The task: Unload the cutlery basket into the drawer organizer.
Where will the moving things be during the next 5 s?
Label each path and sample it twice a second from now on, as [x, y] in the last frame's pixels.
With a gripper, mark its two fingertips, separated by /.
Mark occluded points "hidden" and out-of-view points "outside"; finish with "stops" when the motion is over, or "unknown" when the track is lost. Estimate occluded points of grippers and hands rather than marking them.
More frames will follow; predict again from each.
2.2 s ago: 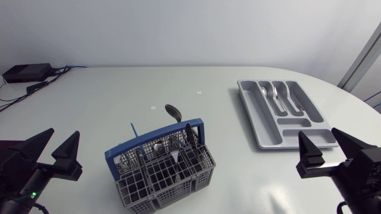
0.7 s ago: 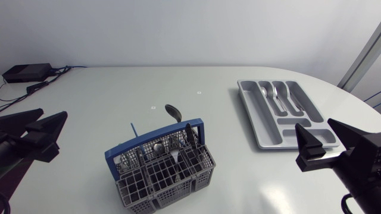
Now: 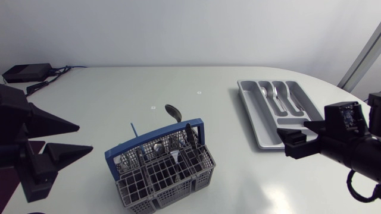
grey cutlery basket with blue handle: [162, 167] [162, 167] [162, 166] [176, 160] [182, 154] [186, 148] [190, 143] [188, 137] [189, 130] stops
metal table knife: [193, 147] [193, 147] [193, 146] [207, 142] [212, 137] [215, 132] [218, 128] [214, 123] [215, 119] stops
metal fork: [176, 162] [176, 162] [176, 161] [188, 155] [194, 149] [197, 143] [201, 137] [198, 132] [199, 127] stops
robot's left gripper: [81, 132]/[98, 159] [97, 151]/[105, 181] [118, 156]/[121, 169] [134, 151]/[136, 160] [155, 126]/[156, 134] [145, 107]/[148, 134] [135, 138]/[136, 166] [146, 140]/[148, 166] [148, 126]/[151, 148] [142, 120]/[146, 144] [141, 118]/[147, 146]
robot's right gripper: [275, 131]/[304, 125] [264, 146]/[287, 133] [260, 149]/[283, 133] [261, 149]/[283, 132] [261, 152]/[283, 133] [261, 147]/[283, 129] [247, 149]/[266, 132] [229, 148]/[247, 130] [227, 140]/[245, 123] [235, 139]/[255, 121] [229, 142]/[248, 122]

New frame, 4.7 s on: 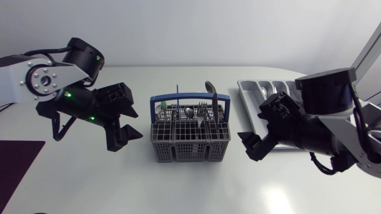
metal table knife: [216, 117] [216, 117] [216, 117] [216, 118] [217, 118] [218, 118] [222, 115] [235, 108] [254, 97] [272, 87] [300, 92]
robot's left gripper: [138, 120]/[143, 146] [146, 121]/[152, 150] [149, 119]/[157, 148] [150, 120]/[157, 148] [151, 123]/[159, 151] [153, 122]/[161, 151] [155, 123]/[163, 151] [162, 131]/[168, 162] [165, 138]/[170, 170] stops
robot's right gripper: [237, 137]/[259, 117] [222, 140]/[239, 122] [211, 128]/[225, 115] [213, 125]/[217, 121] [215, 124]/[216, 123] [216, 119]/[217, 119] [220, 112]/[221, 112] [225, 103]/[226, 102] [235, 92]/[236, 91] [264, 85]/[265, 85] [298, 90]/[299, 89]

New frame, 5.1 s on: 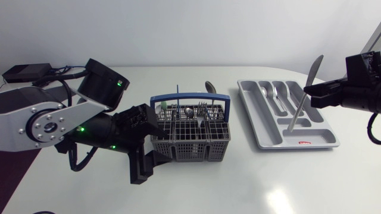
metal table knife: [305, 93] [319, 86] [325, 84] [318, 90] [308, 93] [304, 101] [302, 106] stops
robot's left gripper: [166, 140]/[171, 172] [165, 142]/[170, 173] [165, 142]/[170, 173] [165, 142]/[170, 173] [165, 142]/[170, 173] [165, 142]/[170, 173] [165, 142]/[170, 173] [167, 139]/[172, 170] [170, 141]/[175, 172] [170, 139]/[176, 169] [171, 136]/[178, 165]
robot's right gripper: [303, 90]/[303, 90] [318, 84]/[318, 84] [323, 83]/[324, 83] [317, 91]/[317, 91] [306, 90]/[306, 90] [300, 95]/[301, 95] [298, 80]/[314, 77] [269, 101]/[286, 89] [240, 127]/[254, 108] [216, 129]/[230, 109] [203, 130]/[217, 112]

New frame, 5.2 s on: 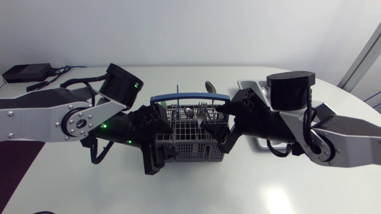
metal fork: [200, 125] [200, 123] [200, 122] [199, 121] [199, 121] [200, 119] [205, 113] [209, 108] [207, 109] [205, 111] [207, 101]
robot's left gripper: [172, 137]/[178, 165] [173, 136]/[179, 163] [174, 135]/[181, 162] [175, 135]/[181, 162] [175, 135]/[181, 162] [177, 135]/[183, 162] [177, 135]/[183, 163] [179, 136]/[185, 163] stops
robot's right gripper: [202, 127]/[216, 110] [198, 120]/[212, 104] [191, 114]/[206, 98] [193, 112]/[201, 104] [197, 107]/[199, 105] [201, 102]/[201, 102] [207, 92]/[208, 91] [214, 86]/[214, 85] [216, 83]/[217, 83] [203, 89]/[204, 88] [208, 77]/[209, 77]

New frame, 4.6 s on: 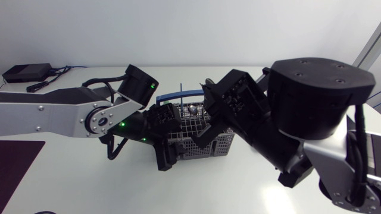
metal fork: [205, 111] [207, 99] [243, 101] [259, 109] [246, 124] [235, 127] [229, 119] [229, 119] [228, 119] [224, 94] [232, 86]
robot's left gripper: [181, 136]/[187, 163] [181, 136]/[187, 163] [181, 136]/[187, 163] [180, 137]/[186, 166] [198, 131]/[204, 163] [211, 142]/[215, 171] [220, 148]/[222, 172] [219, 152]/[219, 159] [219, 155]/[220, 158] [213, 128]/[214, 130] [221, 113]/[223, 115]
robot's right gripper: [203, 88]/[203, 88] [210, 73]/[211, 73] [252, 69]/[252, 68] [269, 86]/[270, 85] [256, 95]/[257, 95] [247, 94]/[247, 93] [244, 84]/[244, 83] [243, 80]/[244, 80] [244, 79]/[249, 75] [256, 71]/[278, 59] [231, 81]/[252, 72]

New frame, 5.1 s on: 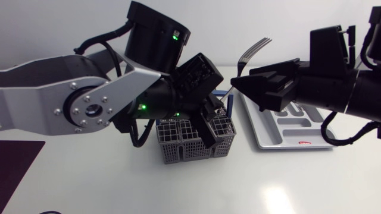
metal fork: [234, 85] [233, 82] [232, 80] [232, 80] [234, 80] [267, 81] [290, 82] [299, 83] [298, 87] [295, 90] [292, 93]
robot's left gripper: [221, 110]/[222, 113] [221, 106]/[223, 109] [221, 106]/[223, 109] [221, 104]/[224, 108] [219, 101]/[227, 114] [208, 87]/[227, 114] [195, 95]/[213, 125] [187, 92]/[204, 122] [183, 95]/[199, 125] [182, 97]/[198, 127] [181, 98]/[198, 128]
robot's right gripper: [228, 82]/[249, 74] [228, 77]/[241, 72] [227, 77]/[230, 76] [227, 76]/[228, 75] [229, 75]/[230, 75] [259, 79]/[260, 78] [287, 83]/[288, 82] [296, 85]/[297, 85] [295, 86]/[296, 86] [291, 93]/[292, 93] [287, 95]/[288, 95]

